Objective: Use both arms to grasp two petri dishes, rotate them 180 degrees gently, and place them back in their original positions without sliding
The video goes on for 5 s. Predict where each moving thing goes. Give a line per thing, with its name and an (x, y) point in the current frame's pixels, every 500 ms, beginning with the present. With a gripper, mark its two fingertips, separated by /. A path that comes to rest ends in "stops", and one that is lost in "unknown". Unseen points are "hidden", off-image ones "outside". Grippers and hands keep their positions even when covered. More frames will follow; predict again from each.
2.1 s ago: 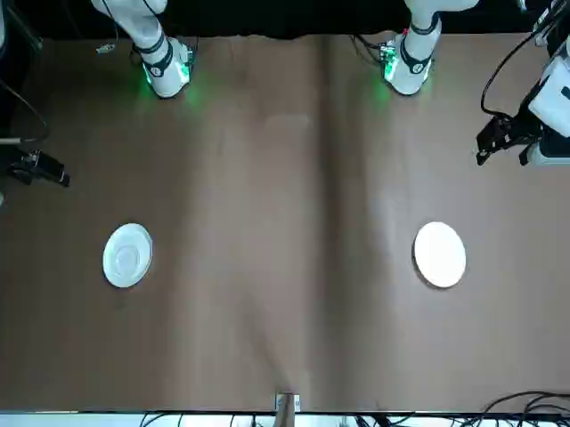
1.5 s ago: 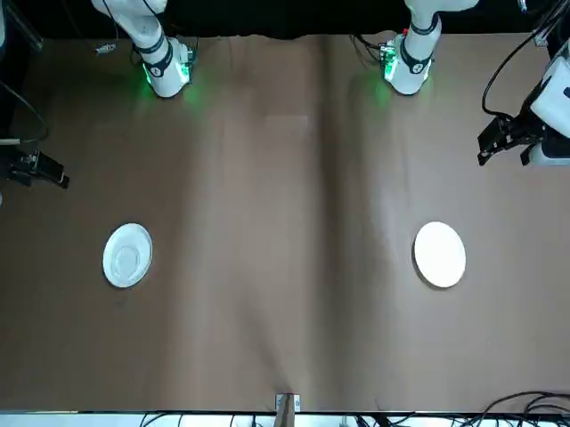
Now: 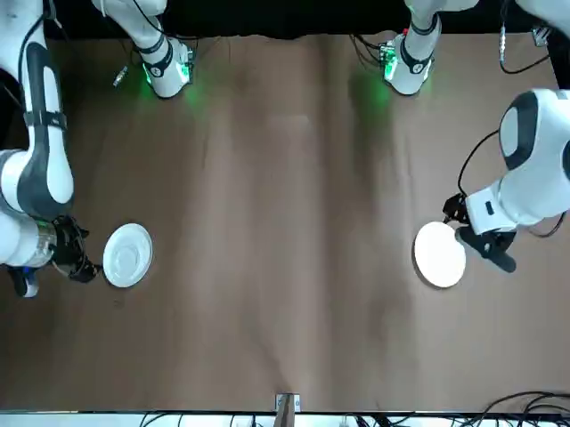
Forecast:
clear petri dish: (127, 261) (127, 261) (127, 261) (127, 261) (127, 261) (127, 261) (127, 261) (127, 261) (124, 258) (113, 255) (102, 254)
left gripper: (102, 268)/(96, 271) (105, 257)/(102, 278) (110, 249)/(108, 284) (120, 255)/(117, 278) (125, 262)/(122, 277) (127, 266)/(124, 281) (128, 269)/(125, 281) (129, 272)/(127, 279) (127, 272)/(126, 278) (118, 270)/(116, 276) (110, 269)/(108, 275)
right gripper: (444, 222)/(463, 242) (444, 231)/(461, 264) (442, 238)/(456, 283) (435, 243)/(443, 281) (438, 252)/(444, 279) (437, 254)/(442, 277) (436, 255)/(441, 275) (436, 256)/(440, 272) (437, 258)/(440, 270) (444, 263)/(447, 271) (451, 267)/(454, 274)

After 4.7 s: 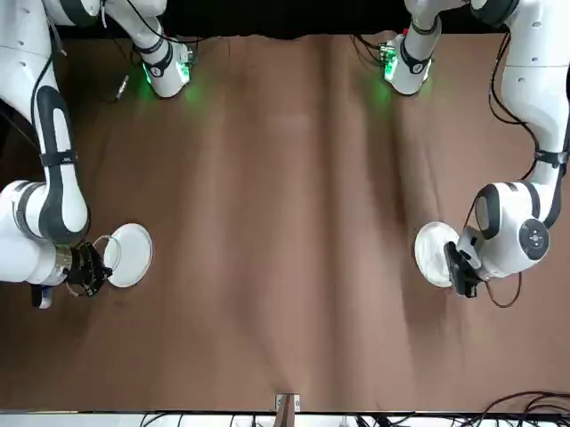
clear petri dish: (106, 254) (99, 255) (90, 258) (86, 259) (92, 258) (97, 260) (100, 268) (111, 274) (122, 266) (125, 263) (126, 263)
clear petri dish: (448, 258) (449, 261) (438, 270) (436, 282) (439, 286) (439, 273) (437, 262) stops
left gripper: (112, 270)/(110, 275) (108, 269)/(106, 274) (102, 269)/(99, 274) (102, 262)/(100, 268) (109, 252)/(108, 258) (111, 248)/(110, 253) (109, 250)/(107, 256) (116, 252)/(115, 258) (124, 246)/(123, 253) (126, 242)/(124, 253) (120, 235)/(118, 260)
right gripper: (449, 265)/(452, 273) (453, 269)/(455, 275) (443, 268)/(446, 275) (439, 269)/(443, 277) (437, 267)/(444, 275) (435, 252)/(443, 260) (433, 240)/(443, 248) (435, 239)/(444, 248) (434, 231)/(440, 252) (436, 247)/(444, 261) (436, 260)/(444, 265)

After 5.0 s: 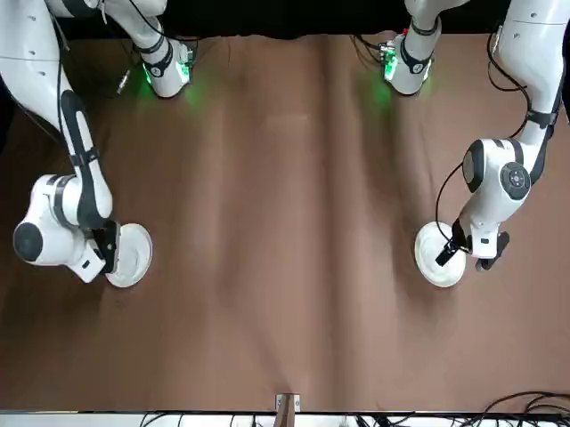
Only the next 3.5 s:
left gripper: (120, 235)/(118, 260) (95, 235)/(86, 276) (86, 244)/(61, 277) (68, 234)/(63, 229) (47, 199)/(44, 192) (49, 187)/(45, 180) (57, 179)/(55, 172) (57, 175)/(55, 168)
right gripper: (436, 260)/(444, 265) (440, 263)/(439, 253) (460, 262)/(458, 251) (462, 247)/(469, 238) (486, 204)/(530, 210) (507, 167)/(554, 173) (502, 154)/(549, 156) (500, 153)/(545, 154)

